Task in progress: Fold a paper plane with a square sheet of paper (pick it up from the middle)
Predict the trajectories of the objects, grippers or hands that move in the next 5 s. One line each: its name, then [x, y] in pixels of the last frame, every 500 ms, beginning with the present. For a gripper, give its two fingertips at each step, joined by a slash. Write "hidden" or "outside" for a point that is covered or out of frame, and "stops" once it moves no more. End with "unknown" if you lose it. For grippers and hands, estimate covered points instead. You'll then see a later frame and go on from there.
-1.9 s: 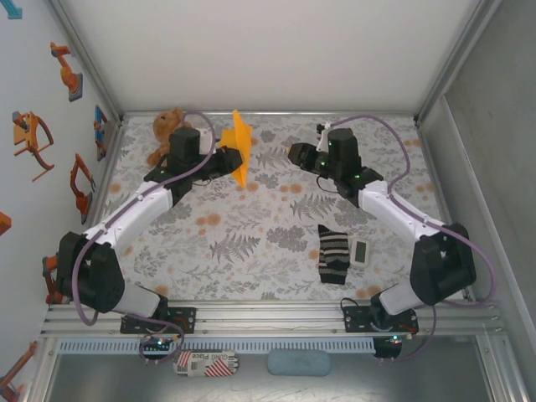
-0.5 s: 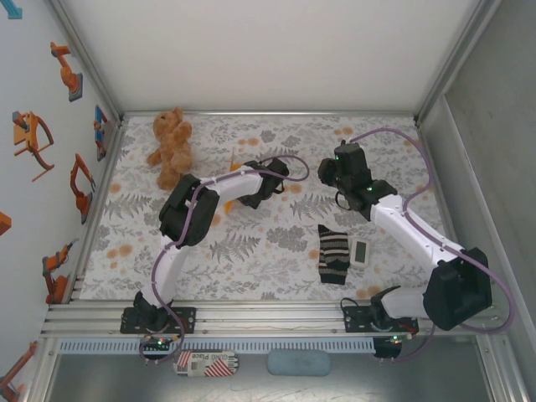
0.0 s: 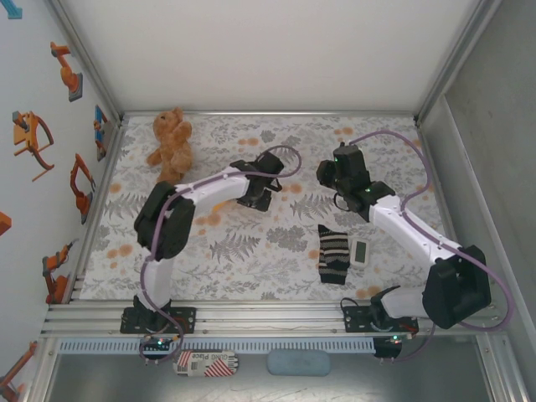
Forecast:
orange folded paper: [233, 189] [235, 189] [238, 189] [242, 191] [256, 197] [256, 197] [256, 197] [258, 194] [278, 183] [282, 186] [284, 190]
robot's left gripper: [250, 200]/[261, 204] [227, 192]/[244, 190] [221, 194]/[237, 189] [228, 197]/[241, 192] [242, 205]/[254, 199] [243, 206]/[254, 199] [243, 206]/[255, 198] [236, 199]/[250, 191] [245, 200]/[263, 201] [262, 196]/[276, 208] [271, 195]/[280, 207]
robot's right gripper: [323, 167]/[330, 170] [314, 168]/[322, 171] [311, 168]/[319, 172] [299, 178]/[305, 183] [270, 205]/[275, 210] [265, 206]/[269, 211] [261, 204]/[263, 206] [266, 204]/[266, 204] [281, 191]/[281, 191] [286, 192]/[286, 192] [286, 194]/[286, 194]

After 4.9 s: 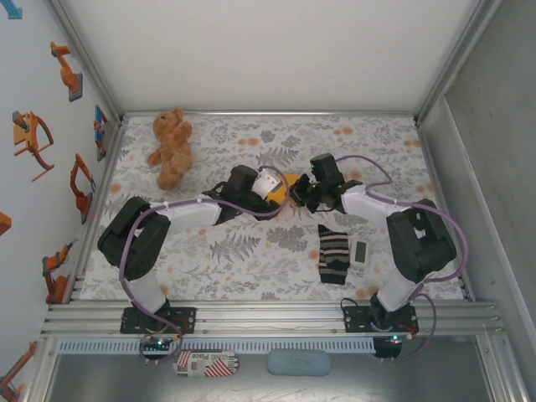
orange folded paper: [284, 190] [286, 189] [288, 193] [290, 198] stops
robot's left gripper: [269, 195]/[280, 207] [273, 202]/[278, 212] [274, 202]/[278, 209] [274, 209]/[276, 212] [277, 214]/[278, 216] stops
robot's right gripper: [287, 195]/[287, 195] [285, 194]/[285, 194] [285, 195]/[286, 195] [283, 193]/[288, 200] [296, 190]/[303, 199] [301, 189]/[308, 198] [291, 193]/[300, 205] [288, 201]/[295, 212] [293, 205]/[296, 212] [292, 205]/[297, 214] [290, 201]/[294, 210]

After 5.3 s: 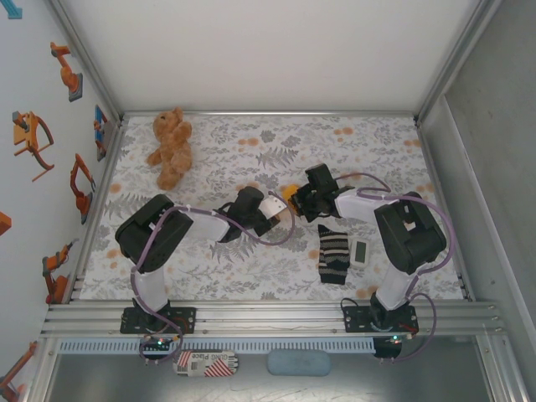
robot's left gripper: [275, 211]/[279, 218] [276, 213]/[278, 218] [276, 216]/[277, 218] [279, 207]/[279, 207] [277, 215]/[277, 215] stops
robot's right gripper: [290, 204]/[291, 206] [290, 204]/[290, 206] [288, 200]/[294, 212] [306, 190]/[315, 204] [306, 191]/[315, 202] [298, 197]/[307, 205] [286, 200]/[298, 206] stops

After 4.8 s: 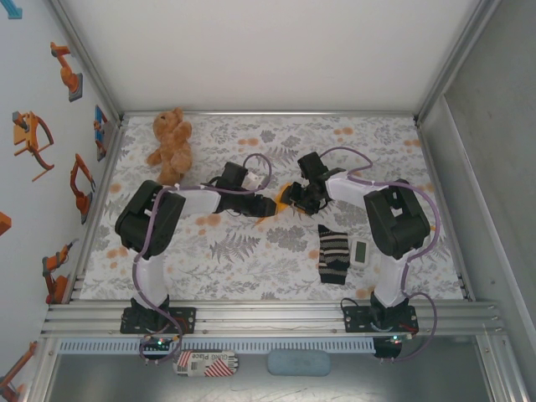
robot's right gripper: [284, 203]/[297, 210] [284, 203]/[297, 210] [284, 203]/[297, 210] [284, 203]/[297, 210] [285, 204]/[298, 210] [286, 202]/[299, 208] [278, 196]/[280, 197] [275, 200]/[276, 201] [275, 201]/[276, 202] [276, 198]/[277, 198] [278, 204]/[279, 204]

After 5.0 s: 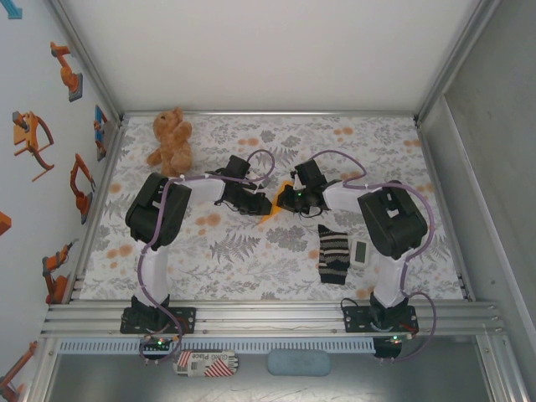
robot's left gripper: [270, 214]/[272, 214] [270, 215]/[272, 215] [270, 215]/[272, 215] [270, 215]/[271, 215] [270, 215]/[271, 215] [270, 215]/[271, 215] [270, 214]/[272, 214] [267, 215]/[270, 215] [265, 203]/[267, 203] [271, 213]/[271, 213] [271, 216]/[271, 216]

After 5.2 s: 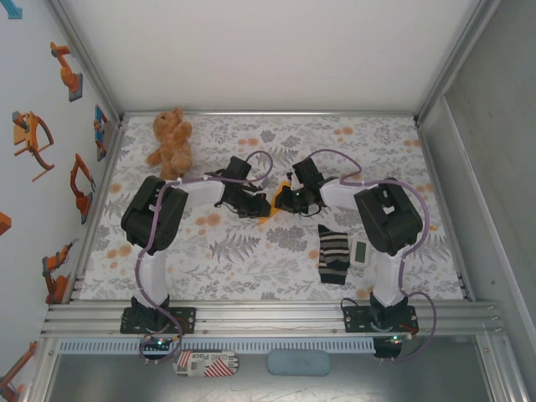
robot's left gripper: [271, 216]/[271, 216] [271, 218]/[271, 218] [270, 219]/[270, 219] [262, 224]/[263, 224] [262, 216]/[262, 216] [266, 225]/[266, 225] [254, 232]/[254, 232] [264, 215]/[264, 215] stops

